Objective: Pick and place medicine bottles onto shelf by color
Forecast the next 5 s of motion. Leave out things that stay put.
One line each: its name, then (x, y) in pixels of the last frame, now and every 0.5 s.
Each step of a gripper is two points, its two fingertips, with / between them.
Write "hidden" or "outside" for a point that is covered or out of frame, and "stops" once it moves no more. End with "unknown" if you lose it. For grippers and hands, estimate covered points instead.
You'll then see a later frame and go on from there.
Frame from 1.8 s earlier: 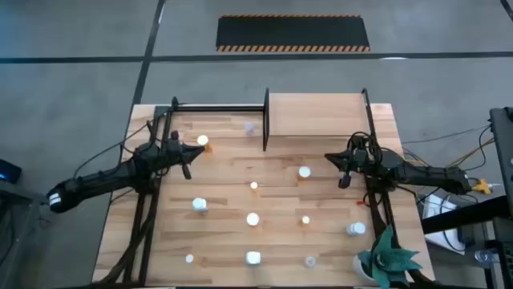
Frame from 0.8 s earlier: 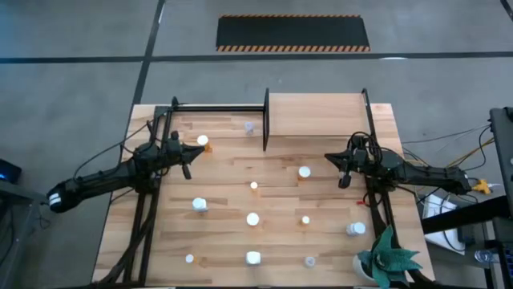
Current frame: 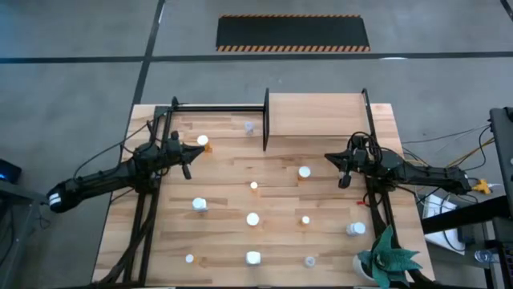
small orange pill bottle: (254, 188) (254, 188) (254, 188) (254, 188) (254, 188) (254, 188) (254, 188) (254, 188) (255, 188) (260, 172) (267, 123)
robot's left gripper: (206, 150)/(206, 150) (206, 150)/(206, 150) (202, 142)/(202, 142) (216, 148)/(216, 148) (243, 168)/(243, 168) (252, 182)/(251, 189) (254, 176)/(255, 188) (255, 179)/(256, 191) (255, 183)/(255, 188) (260, 174)/(260, 180) (266, 115)/(268, 121)

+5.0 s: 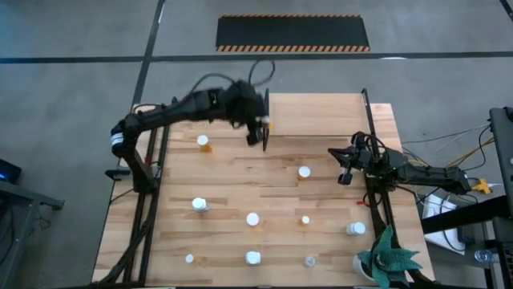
small orange pill bottle: (267, 123) (283, 105) (281, 98) stops
robot's left gripper: (266, 115)/(268, 121) (281, 99)/(282, 104) (279, 95)/(281, 99) (277, 92)/(279, 96) (276, 91)/(278, 96) (276, 91)/(278, 95) (276, 91)/(278, 96) (275, 91)/(278, 96) (275, 87)/(277, 92) (276, 91)/(276, 94) (255, 118)/(255, 119)

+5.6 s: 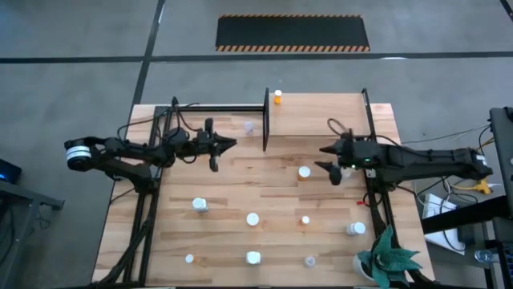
large orange pill bottle: (304, 173) (304, 173) (304, 173) (303, 174) (300, 172) (291, 139) (291, 101) (292, 98) (294, 96) stops
robot's right gripper: (312, 165)/(317, 153) (303, 176)/(309, 160) (301, 179)/(307, 163) (302, 178)/(306, 168) (299, 177)/(302, 168) (288, 143)/(292, 134) (290, 104)/(296, 97) (290, 101)/(295, 94) (294, 98)/(299, 91) stops

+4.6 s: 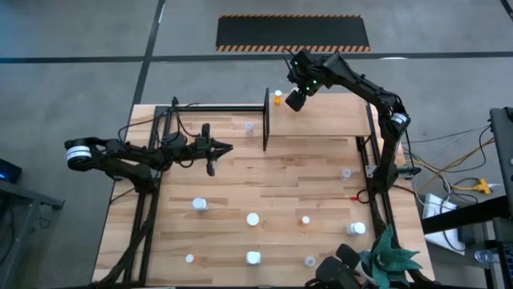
white medicine bottle: (356, 229) (356, 229) (356, 229) (356, 229) (356, 229) (356, 229) hidden (356, 229) (356, 229) (346, 216) (323, 185)
robot's right gripper: (295, 98)/(301, 91) (295, 99)/(302, 91) (301, 95)/(308, 87) (306, 119)/(309, 115) (321, 165)/(322, 165) (329, 205)/(331, 201) (355, 225)/(363, 215) (355, 234)/(363, 221) (360, 237)/(366, 224) (361, 235)/(364, 228) (334, 206)/(337, 199)

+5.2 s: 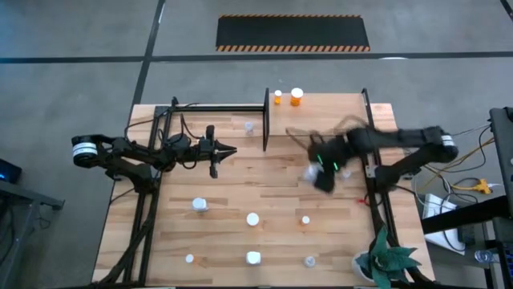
white medicine bottle: (313, 173) (312, 166) (315, 180) (315, 180) (315, 180) (315, 180) (314, 180) (308, 179) (292, 175) (277, 172) (269, 171)
robot's left gripper: (237, 149)/(237, 150) (237, 150)/(237, 151) (237, 150)/(237, 151) (237, 150)/(237, 151) (237, 151)/(237, 152) (237, 151)/(237, 152) (237, 151)/(237, 152) (237, 151)/(237, 152) (243, 160)/(243, 161) (262, 161)/(263, 172) (265, 163)/(265, 177)
robot's right gripper: (317, 172)/(319, 164) (309, 116)/(311, 111) (313, 140)/(314, 136) (323, 182)/(329, 173) (320, 189)/(331, 177) (317, 191)/(327, 180) (315, 193)/(324, 183) (315, 194)/(320, 189) (300, 182)/(305, 178) (281, 184)/(284, 178) (274, 180)/(277, 175)

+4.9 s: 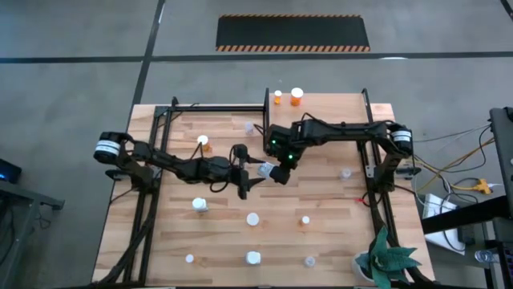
white medicine bottle: (269, 171) (267, 171) (266, 170) (258, 166) (254, 160) (254, 159) (255, 158) (256, 157) (257, 155) (280, 136) (308, 106)
robot's left gripper: (265, 162)/(265, 177) (266, 163)/(266, 175) (265, 167)/(265, 174) (257, 163)/(257, 170) (253, 158)/(253, 166) (253, 158)/(253, 165) (254, 156)/(254, 164) (254, 156)/(254, 164) (253, 151)/(254, 163) stops
robot's right gripper: (275, 181)/(278, 175) (274, 181)/(277, 176) (273, 181)/(276, 172) (281, 161)/(283, 145) (275, 157)/(276, 142) (262, 159)/(263, 140) (259, 165)/(259, 146) (257, 162)/(256, 150) (260, 159)/(260, 149) (300, 131)/(302, 121) (317, 104)/(318, 96)

